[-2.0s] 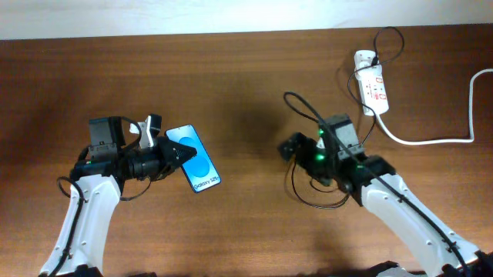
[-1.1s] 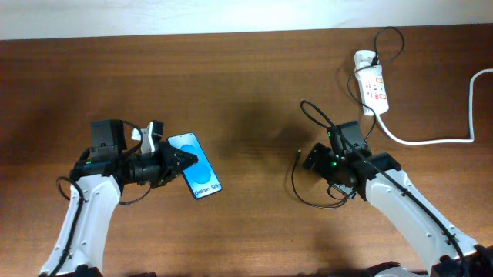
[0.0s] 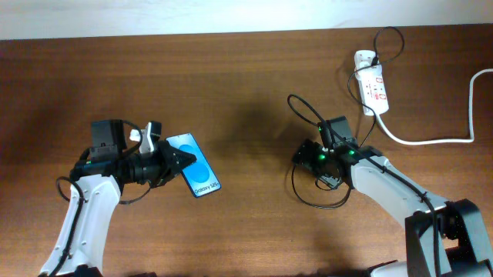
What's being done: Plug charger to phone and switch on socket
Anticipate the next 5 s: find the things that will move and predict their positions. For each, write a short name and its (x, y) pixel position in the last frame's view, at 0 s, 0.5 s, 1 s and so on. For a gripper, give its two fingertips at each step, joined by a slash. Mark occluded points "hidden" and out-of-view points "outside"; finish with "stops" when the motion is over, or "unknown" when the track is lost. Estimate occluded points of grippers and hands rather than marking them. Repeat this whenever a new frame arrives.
blue-screen smartphone: (193, 165) (195, 150) (197, 145) (197, 144) (198, 145) (202, 146) (204, 147) (216, 150) (224, 137) (226, 132) (226, 131)
black charging cable: (361, 146) (361, 146) (361, 146) (361, 146) (361, 146) (359, 146) (353, 148) (339, 148) (337, 147) (335, 147) (344, 150)
robot's left gripper: (194, 159)/(194, 158) (195, 146)/(195, 145) (198, 138)/(198, 137) (198, 138)/(198, 138) (199, 138)/(199, 138) (203, 139)/(204, 138) (206, 140)/(206, 140) (218, 144)/(218, 143) (229, 128)/(229, 127) stops
robot's right gripper: (295, 156)/(320, 173) (290, 157)/(313, 174) (284, 154)/(303, 169) (282, 154)/(293, 164) (292, 162)/(292, 162) (288, 195)/(288, 195) (271, 215)/(271, 215) (252, 212)/(252, 212) (249, 205)/(249, 205) (245, 190)/(246, 190) (251, 197)/(251, 197)

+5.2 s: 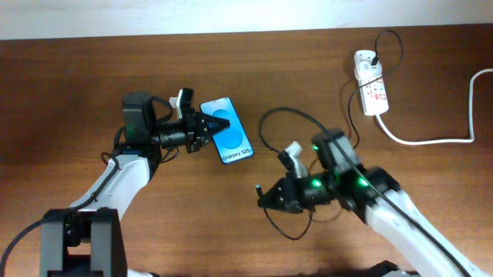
black charging cable: (348, 152) (349, 155) (332, 147) (330, 144) stops
robot's right gripper: (260, 205)/(261, 205) (263, 201)/(263, 201) (247, 191)/(247, 191) (243, 186)/(243, 186) (243, 187)/(243, 187) (242, 185)/(242, 185) stops

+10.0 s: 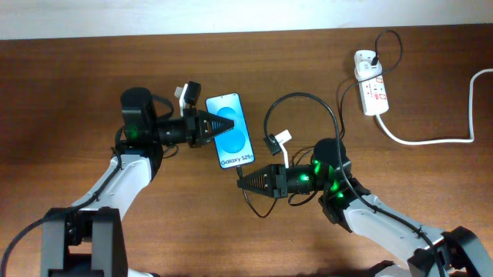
blue-screen smartphone: (230, 131) (233, 131) (234, 131) (234, 131) (236, 130) (238, 128) (240, 127) stops
robot's left gripper: (234, 125)/(234, 125) (237, 126)/(237, 126) (238, 127)/(238, 127) (238, 126)/(238, 126) (241, 125)/(241, 124) (243, 123)/(243, 123) stops

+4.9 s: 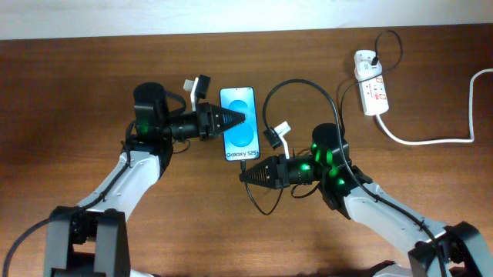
blue-screen smartphone: (240, 124) (242, 125) (243, 127) (242, 130) (239, 129) (226, 119) (216, 110) (221, 112) (226, 112) stops
robot's left gripper: (245, 120)/(245, 120) (248, 121)/(248, 120) (248, 119)/(248, 119) (250, 125)/(250, 124) (238, 119)/(238, 119) (216, 103)/(217, 103) (222, 105)/(222, 104) (226, 106)/(226, 106) (233, 108)/(233, 108) (235, 107)/(235, 107) (233, 111)/(233, 111)
robot's right gripper: (241, 175)/(241, 175) (241, 174)/(241, 174) (241, 168)/(241, 168) (242, 144)/(244, 145) (243, 143)/(248, 144) (237, 153)/(240, 153) (226, 162)/(228, 162) (226, 161)/(226, 161) (227, 162)/(228, 162) (229, 162)/(229, 162) (229, 158)/(231, 158)

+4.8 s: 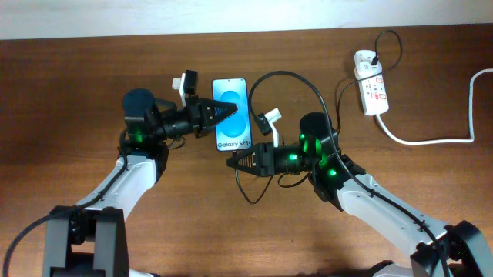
blue-screen smartphone: (232, 115) (225, 111) (220, 115) (241, 115) (240, 136) (224, 143) (209, 146) stops
black charging cable: (320, 142) (319, 141) (320, 140) (329, 144) (332, 146) (330, 146) stops
robot's left gripper: (237, 109)/(237, 109) (227, 108)/(227, 108) (222, 105)/(222, 104) (243, 104)/(243, 104) (242, 134)/(243, 134) (236, 129)/(236, 128) (210, 142)/(211, 142) (204, 145)/(208, 143) (198, 146)/(206, 144) (202, 146)/(213, 142) (190, 147)/(215, 137)
robot's right gripper: (229, 161)/(230, 161) (227, 158)/(234, 158) (255, 136)/(269, 140) (315, 141)/(342, 148) (335, 161)/(370, 167) (335, 174)/(370, 181) (335, 178)/(370, 184) stops

